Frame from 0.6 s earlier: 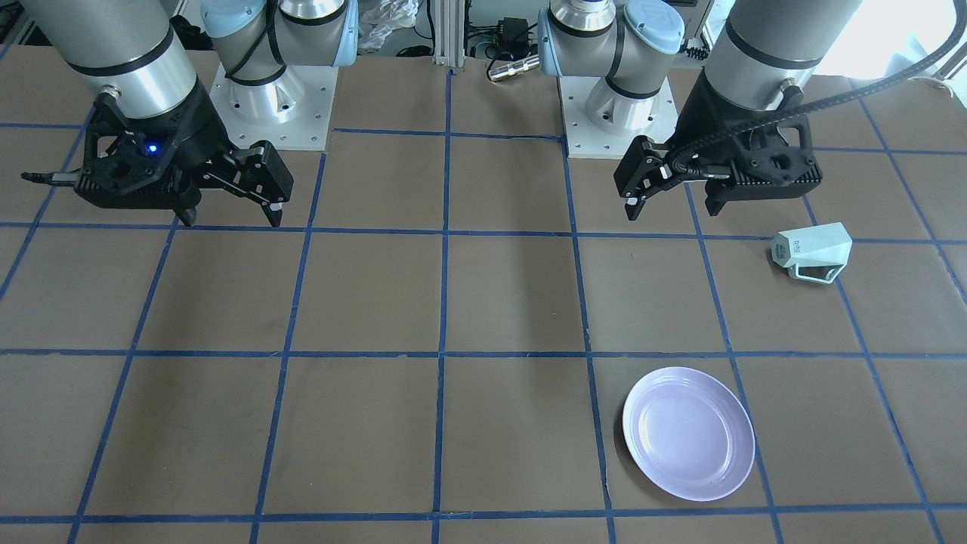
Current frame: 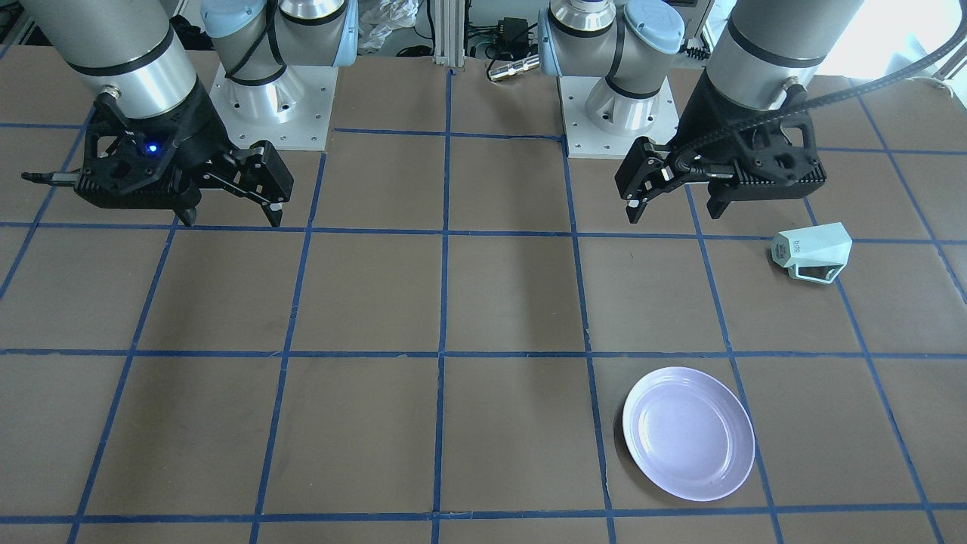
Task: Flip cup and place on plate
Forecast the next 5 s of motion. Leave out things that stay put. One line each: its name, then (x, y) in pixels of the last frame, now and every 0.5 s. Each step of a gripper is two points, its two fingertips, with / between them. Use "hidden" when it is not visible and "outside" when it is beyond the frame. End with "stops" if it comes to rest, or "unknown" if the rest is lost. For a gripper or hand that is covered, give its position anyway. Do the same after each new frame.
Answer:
robot's left gripper: (706, 215)/(632, 219) (709, 213)/(635, 216) (726, 215)/(652, 218) (801, 209)/(731, 213) (883, 203)/(821, 205) (930, 205)/(875, 197) (952, 215)/(912, 201) (913, 231)/(899, 217) (877, 238)/(874, 224) (853, 235)/(857, 217) (837, 240)/(844, 221)

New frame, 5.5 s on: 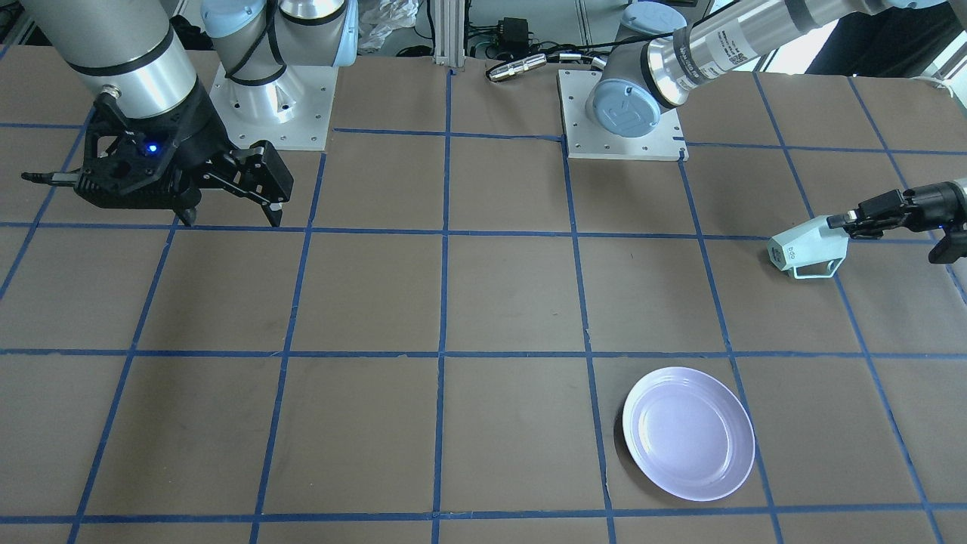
mint green faceted cup: (808, 246) (823, 245) (837, 244) (821, 281) (791, 337) (763, 379) (738, 397) (714, 415) (699, 420) stops
robot's left gripper: (823, 231)/(828, 222) (829, 224)/(830, 223) (857, 218)/(858, 217) (837, 238)/(837, 237) (780, 300)/(778, 300) (747, 363)/(745, 362) (716, 402)/(714, 401) (695, 404)/(693, 403) (684, 396)/(682, 395) (700, 401)/(672, 387) (743, 361)/(674, 338)

